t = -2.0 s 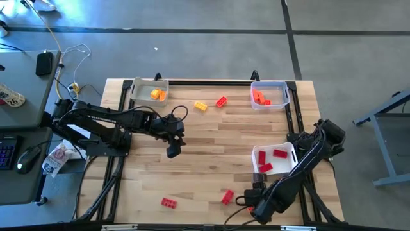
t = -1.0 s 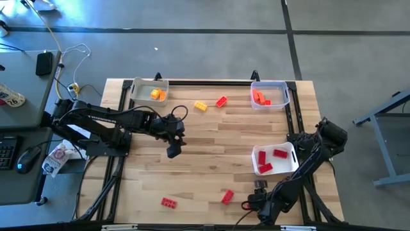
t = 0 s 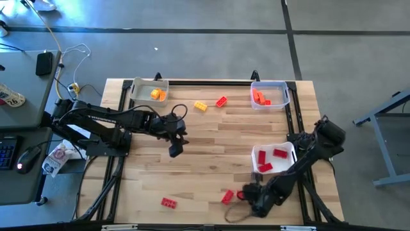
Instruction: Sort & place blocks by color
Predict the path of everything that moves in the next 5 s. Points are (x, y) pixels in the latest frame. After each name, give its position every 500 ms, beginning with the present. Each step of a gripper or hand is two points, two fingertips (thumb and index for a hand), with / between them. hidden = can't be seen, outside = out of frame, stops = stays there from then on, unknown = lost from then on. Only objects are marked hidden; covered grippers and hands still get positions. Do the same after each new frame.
orange-red block: (242, 195) (229, 176) (234, 143) (239, 110) (248, 101) (255, 98) (255, 98) stops
hand on the left: outside outside outside outside outside (160, 224)/(164, 212) (161, 215)/(164, 205) (161, 218)/(167, 209) (162, 221)/(168, 212) stops
robot's left gripper: (187, 134)/(189, 142) (187, 131)/(189, 139) (188, 125)/(190, 133) (192, 114)/(194, 122) (199, 97)/(200, 105) (201, 83)/(201, 90) (197, 90)/(196, 97) (199, 96)/(198, 102) (198, 97)/(197, 104) (200, 98)/(198, 104) (200, 102)/(197, 108)
robot's right gripper: (246, 200)/(246, 195) (233, 182)/(234, 177) (228, 156)/(230, 151) (238, 114)/(241, 110) (253, 99)/(257, 96) (264, 92)/(268, 90) (263, 98)/(267, 96) (262, 102)/(266, 99) stops

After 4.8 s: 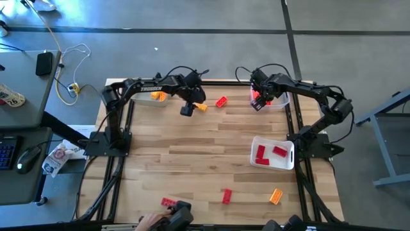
yellow block: (201, 106) (201, 107) (201, 107) (200, 107) (199, 104) (194, 94) (177, 79) (166, 81) hidden hidden hidden
hand on the left: (164, 221)/(171, 212) (165, 219)/(173, 210) (165, 219)/(172, 210) (165, 219)/(172, 210) (164, 220)/(171, 211) (151, 223)/(156, 213) outside outside outside outside outside
robot's left gripper: (199, 101)/(197, 107) (200, 102)/(197, 109) (200, 103)/(197, 109) (199, 103)/(197, 109) (198, 104)/(197, 108) (193, 94)/(192, 98) (174, 77)/(176, 81) (160, 82)/(162, 86) (153, 89)/(156, 92) (154, 92)/(159, 97) (157, 96)/(162, 102)
robot's right gripper: (261, 102)/(267, 97) (260, 103)/(267, 97) (258, 104)/(265, 99) (261, 104)/(267, 99) (259, 102)/(266, 97) (256, 105)/(262, 100) (254, 109)/(259, 103) (249, 122)/(254, 116) (244, 137)/(246, 129) (240, 158)/(239, 149) (236, 173)/(232, 162)

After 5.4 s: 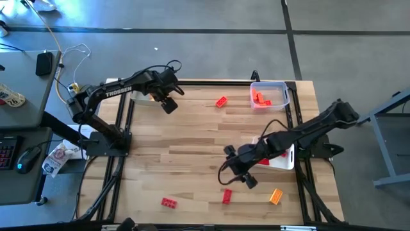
red block: (227, 196) (227, 196) (227, 196) (227, 196) (224, 196) (226, 175) (230, 156) (248, 148) (259, 146) (261, 150) (261, 150)
robot's left gripper: (163, 98)/(168, 104) (170, 107)/(174, 113) (173, 114)/(177, 121) (174, 115)/(178, 122) (174, 115)/(178, 122) (175, 114)/(178, 122) (184, 111)/(187, 119) (203, 100)/(205, 108) (209, 88)/(212, 97) (212, 86)/(216, 93) (210, 88)/(214, 96)
robot's right gripper: (228, 181)/(222, 171) (231, 193)/(223, 186) (231, 200)/(223, 193) (231, 199)/(224, 193) (229, 198)/(226, 194) (224, 186)/(223, 182) (233, 157)/(235, 153) (251, 141)/(254, 137) (268, 150)/(271, 147) (271, 155)/(274, 152) (268, 157)/(274, 151)

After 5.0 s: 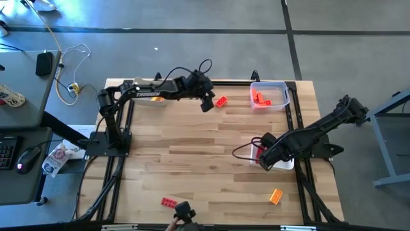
red block: (261, 150) (260, 148) hidden (270, 150) stops
hand on the left: (179, 227)/(177, 218) (169, 229)/(167, 221) outside outside outside outside outside outside outside outside outside
hand on the right: outside outside outside outside outside (265, 230)/(267, 225) (253, 227)/(251, 219) (240, 227)/(236, 217) (235, 226)/(231, 216) (236, 225)/(232, 215) (243, 228)/(242, 220)
robot's left gripper: (210, 88)/(214, 96) (203, 87)/(206, 95) (190, 85)/(193, 94) (185, 96)/(187, 104) (184, 102)/(186, 110) (185, 103)/(186, 111) (185, 106)/(187, 114) (187, 109)/(188, 118) stops
robot's right gripper: (268, 157)/(274, 151) (265, 154)/(272, 147) (258, 145)/(264, 138) (239, 115)/(243, 107) (232, 87)/(236, 78) (226, 73)/(230, 64) (224, 83)/(224, 74) (222, 99)/(219, 91) (222, 106)/(218, 99) (224, 106)/(220, 100) (229, 105)/(227, 101)

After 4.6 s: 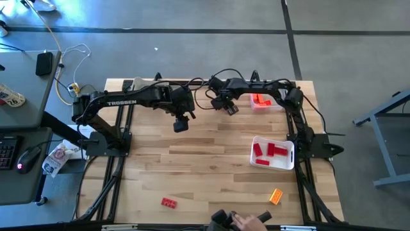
orange-red block: hidden hidden hidden (266, 87) (266, 92) (266, 98) (266, 99) (266, 99) (266, 99) hidden hidden
hand on the right: (236, 225)/(233, 216) (244, 229)/(245, 221) outside outside outside outside outside outside outside outside outside
robot's left gripper: (187, 111)/(188, 119) (187, 111)/(188, 119) (185, 113)/(186, 121) (187, 120)/(187, 129) (188, 127)/(187, 136) (188, 132)/(187, 141) (183, 138)/(182, 147) (175, 151)/(173, 161) (167, 169)/(165, 179) (163, 185)/(161, 196) (167, 196)/(164, 206)
robot's right gripper: (224, 106)/(221, 101) (229, 103)/(228, 100) (238, 90)/(239, 86) (261, 86)/(263, 82) (265, 95)/(267, 92) (265, 103)/(269, 99) (264, 99)/(269, 93) (257, 97)/(263, 91) (251, 98)/(258, 93) (241, 112)/(248, 106) (237, 124)/(244, 118)

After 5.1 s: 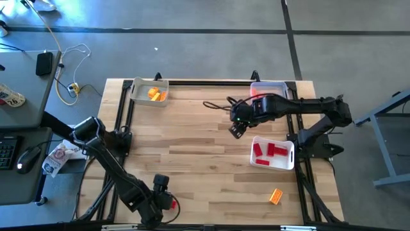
red block: (168, 203) (168, 203) hidden hidden hidden (220, 176) (223, 173) (225, 173) (228, 171) hidden hidden
robot's left gripper: (168, 196)/(165, 206) (169, 197)/(166, 206) (171, 196)/(168, 205) (177, 194)/(176, 199) (200, 186)/(199, 191) (220, 172)/(220, 177) (227, 171)/(227, 177) (230, 171)/(230, 177) (230, 166)/(231, 175) (222, 164)/(223, 174) (206, 160)/(208, 169)
robot's right gripper: (237, 125)/(244, 119) (236, 133)/(243, 126) (235, 141)/(241, 133) (235, 157)/(239, 147) (237, 171)/(239, 160) (234, 179)/(233, 167) (230, 181)/(228, 170) (230, 178)/(229, 172) (234, 175)/(234, 169) (251, 158)/(254, 153) (258, 151)/(262, 147)

